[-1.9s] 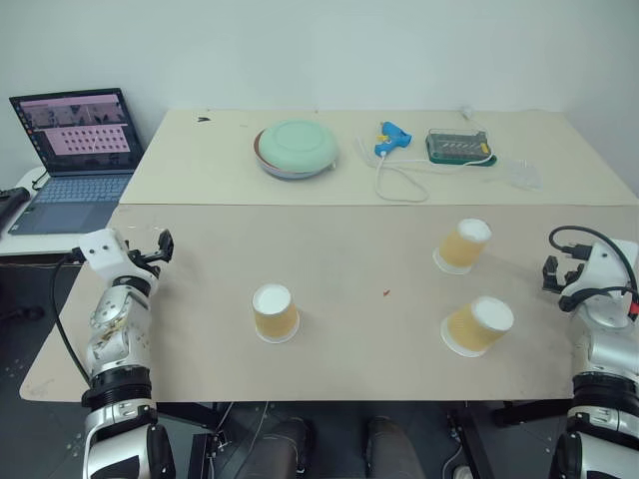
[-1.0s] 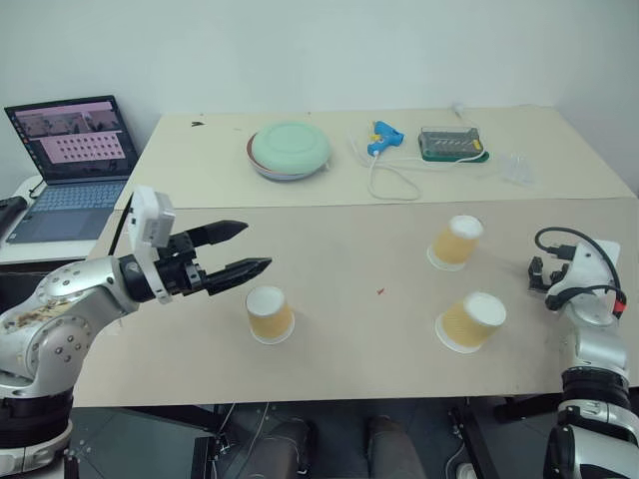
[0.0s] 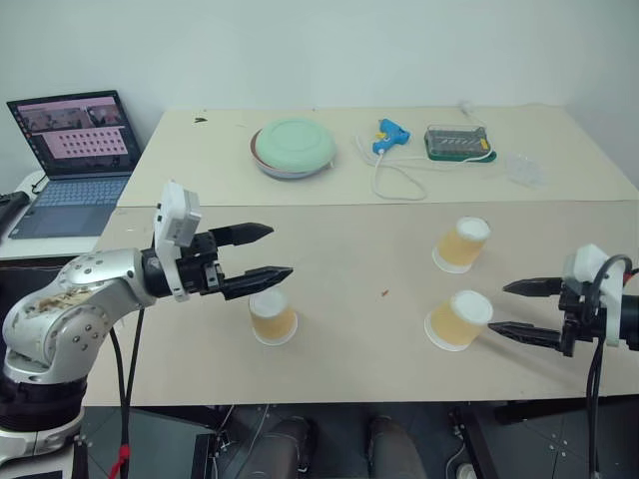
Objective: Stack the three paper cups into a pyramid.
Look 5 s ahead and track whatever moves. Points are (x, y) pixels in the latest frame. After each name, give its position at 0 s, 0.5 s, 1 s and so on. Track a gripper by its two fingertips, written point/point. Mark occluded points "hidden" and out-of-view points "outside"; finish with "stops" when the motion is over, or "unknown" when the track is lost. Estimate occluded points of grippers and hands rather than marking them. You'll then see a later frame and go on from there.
yellow paper cup: (458, 320) (458, 320) (453, 321) (433, 294) (379, 273) (335, 260) (328, 264) (330, 265) (334, 265) (330, 265) (327, 265)
yellow paper cup: (460, 244) (460, 244) (460, 244) (457, 243) (451, 241) (442, 240) (440, 240) (445, 240) (451, 242) (446, 240) (451, 233)
yellow paper cup: (274, 315) (274, 315) (274, 315) (271, 315) (266, 315) (260, 315) (259, 314) (262, 314) (266, 313) (262, 314) (260, 314)
left gripper: (275, 230)/(294, 269) (273, 223)/(293, 263) (270, 220)/(292, 260) (262, 218)/(285, 256) (259, 215)/(282, 253) (258, 214)/(281, 251) (258, 214)/(281, 251) (262, 218)/(285, 255) (266, 221)/(288, 258) stops
right gripper: (487, 325)/(502, 288) (474, 334)/(485, 293) (453, 331)/(461, 292) (432, 301)/(443, 267) (377, 279)/(387, 246) (331, 266)/(338, 234) (320, 271)/(327, 234) (352, 231)/(366, 192) (424, 225)/(460, 206) (437, 242)/(475, 229) (442, 234)/(479, 229)

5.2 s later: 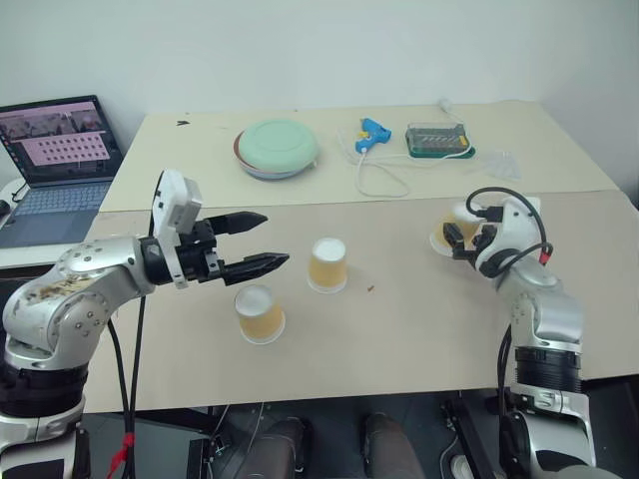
yellow paper cup: (456, 230) (455, 229) (450, 224) (420, 216) (384, 277) (374, 274) (367, 269) stops
left gripper: (268, 219)/(290, 255) (266, 217)/(288, 255) (263, 219)/(286, 256) (263, 219)/(286, 256) (261, 218)/(284, 253) (257, 217)/(281, 254) (255, 217)/(279, 255) (254, 218)/(279, 256) (242, 236)/(271, 270) (231, 275)/(260, 307) (243, 293)/(270, 327)
right gripper: (445, 224)/(484, 224) (441, 208)/(476, 204) (436, 208)/(468, 198) (406, 210)/(437, 190) (372, 280)/(388, 249) (361, 281)/(372, 247) (353, 277)/(360, 242) (352, 263)/(358, 225) (371, 253)/(382, 212) (396, 263)/(415, 222) (403, 266)/(423, 225)

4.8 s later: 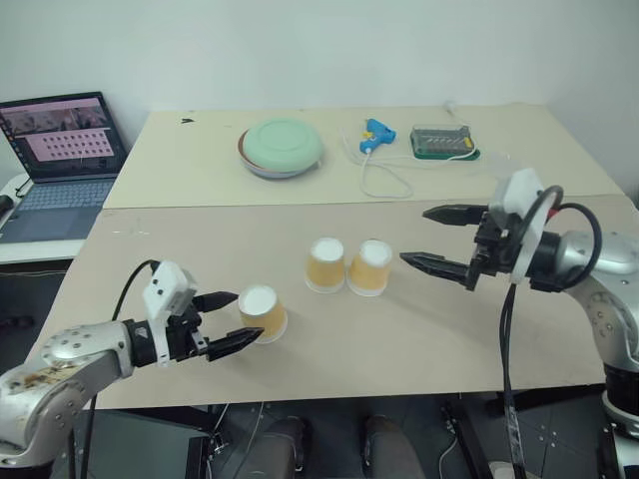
yellow paper cup: (263, 314) (263, 314) (262, 312) (261, 265) (313, 171) (343, 195) (347, 220) (349, 225) (350, 230) (349, 231) (347, 235)
left gripper: (240, 296)/(265, 329) (249, 289)/(278, 323) (251, 287)/(279, 316) (247, 239)/(275, 268) (297, 141)/(323, 163) (335, 164)/(355, 189) (344, 191)/(361, 219) (347, 195)/(363, 227) (349, 192)/(363, 229) (347, 176)/(354, 201) (326, 117)/(334, 140)
right gripper: (399, 254)/(421, 215) (409, 283)/(425, 239) (408, 290)/(422, 246) (407, 285)/(422, 243) (402, 284)/(418, 242) (404, 288)/(425, 247) (405, 290)/(427, 249) (409, 292)/(431, 252) (410, 290)/(434, 250) (410, 286)/(434, 247) (406, 282)/(429, 243)

